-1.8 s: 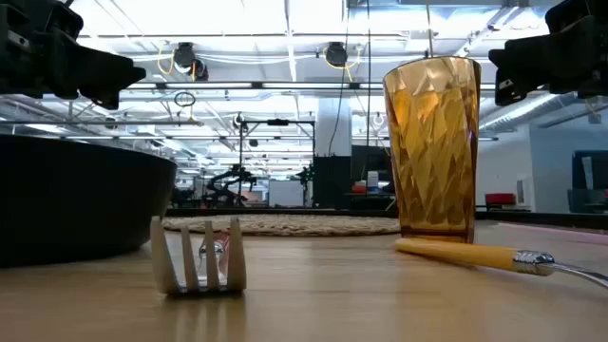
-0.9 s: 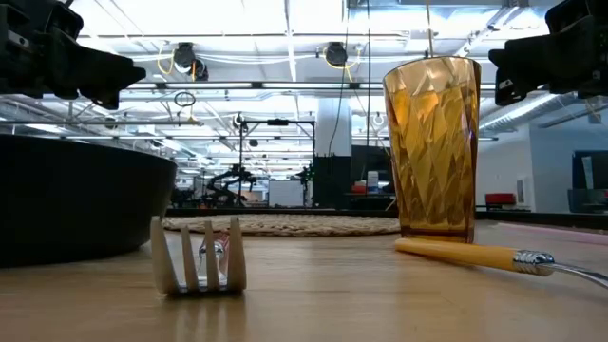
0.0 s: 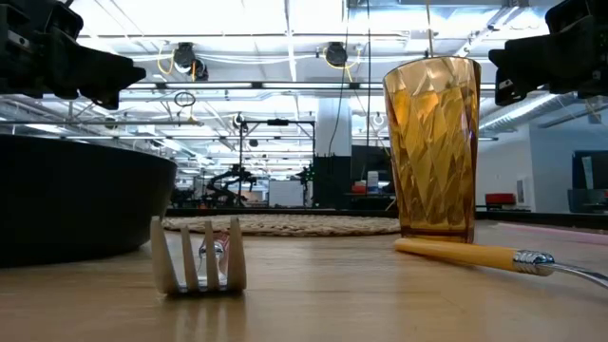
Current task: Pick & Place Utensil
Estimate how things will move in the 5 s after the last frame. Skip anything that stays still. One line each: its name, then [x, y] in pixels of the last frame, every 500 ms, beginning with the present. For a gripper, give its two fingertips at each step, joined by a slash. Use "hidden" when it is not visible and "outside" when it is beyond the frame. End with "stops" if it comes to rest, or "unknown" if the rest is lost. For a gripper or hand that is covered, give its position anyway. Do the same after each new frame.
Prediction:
robot's left gripper: [144, 71]/[133, 63] [144, 71]/[133, 64] [144, 66]/[133, 57] [144, 55]/[133, 42] [147, 52]/[134, 37] [176, 28]/[163, 13] [175, 63]/[163, 49] [133, 115]/[117, 101] [131, 155]/[115, 142] [112, 189]/[87, 171] [97, 204]/[71, 186]
robot's right gripper: [506, 54]/[494, 61] [506, 54]/[494, 61] [511, 8]/[499, 20] [507, 19]/[495, 27] [507, 13]/[495, 21] [507, 7]/[496, 14] [506, 9]/[495, 18] [506, 12]/[494, 20] stops

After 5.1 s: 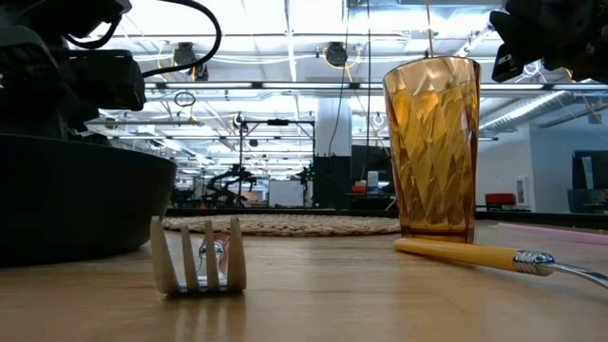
black bowl: [63, 199] [63, 199] [63, 199] [63, 199] [63, 199] [63, 199] [56, 199] [50, 199] [44, 199] [38, 199] [38, 194]
robot's left gripper: [97, 204]/[72, 186] [119, 200]/[98, 188] [132, 195]/[115, 185] [132, 195]/[115, 185] [131, 195]/[116, 185] [111, 199]/[90, 185] [93, 219]/[83, 215] [92, 214]/[90, 213] stops
robot's right gripper: [505, 15]/[493, 23] [480, 26]/[471, 33] [448, 26]/[440, 33] [464, 16]/[456, 22] [511, 33]/[501, 40] [515, 44]/[504, 50] stops

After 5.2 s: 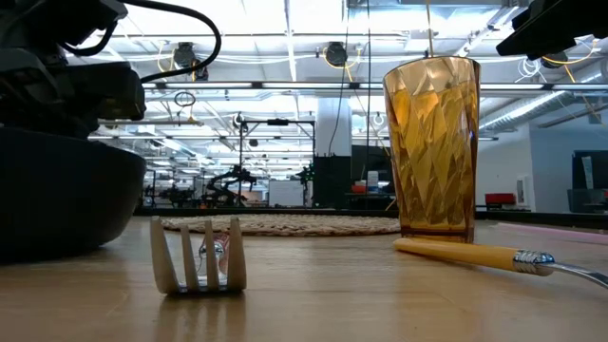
black bowl: [39, 192] [55, 171] [125, 155] [194, 139] [238, 145] [260, 165] [268, 183] [262, 195] stops
robot's left gripper: [91, 213]/[89, 212] [104, 208]/[103, 207] [163, 165]/[163, 165] [224, 121]/[224, 120] [239, 143]/[239, 142] [251, 170]/[252, 169] [257, 186]/[258, 186] [256, 188]/[257, 187] [254, 189]/[254, 189] [248, 192]/[251, 191] [247, 192]/[250, 192]

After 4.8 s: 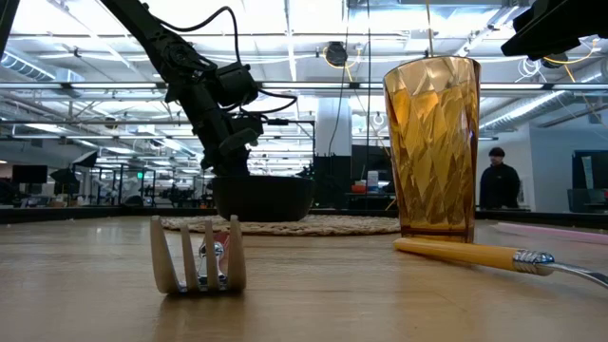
robot's left gripper: [247, 192]/[250, 192] [249, 185]/[252, 184] [252, 111]/[253, 108] [226, 41]/[220, 34] [234, 53]/[222, 46] [242, 54]/[226, 46] [244, 100]/[222, 97] [261, 146]/[236, 148] [265, 162]/[208, 173] [256, 203]/[224, 211] [253, 229]/[212, 241]

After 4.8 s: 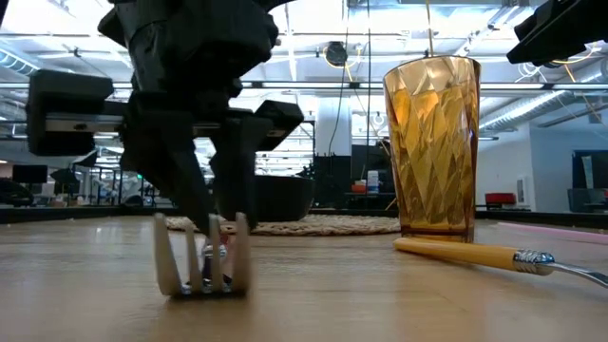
fork with pink handle: [207, 259] [189, 263] [176, 265] [186, 265] [203, 261] [221, 255] [240, 250] [248, 243] [252, 238] [249, 242] [247, 242]
robot's left gripper: [252, 228]/[218, 238] [237, 219]/[192, 226] [213, 219]/[177, 221] [215, 234]/[179, 238] [203, 255]/[167, 260] [186, 263]/[157, 267] [173, 268]/[153, 271] [169, 269]/[154, 271] [173, 244]/[169, 245] [214, 236]/[178, 239] [264, 229]/[212, 224]

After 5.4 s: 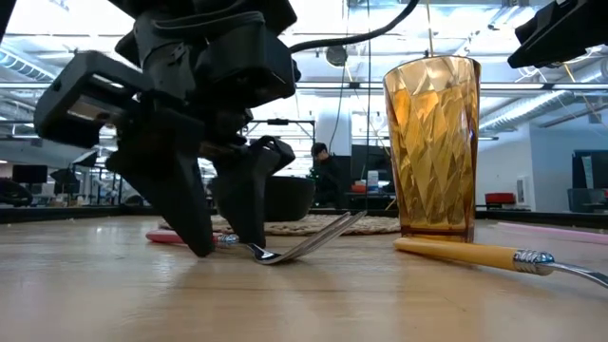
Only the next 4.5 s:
fork with pink handle: [247, 242] [246, 243] [242, 242] [232, 240] [222, 237] [217, 236] [216, 238] [208, 239] stops
robot's left gripper: [258, 264]/[212, 271] [226, 275]/[215, 278] [225, 277]/[218, 279] [229, 243]/[222, 244] [217, 239]/[211, 240] [220, 208]/[215, 208] [219, 232]/[182, 235] [195, 274]/[174, 276] [186, 274]/[177, 275] [192, 263]/[181, 264]

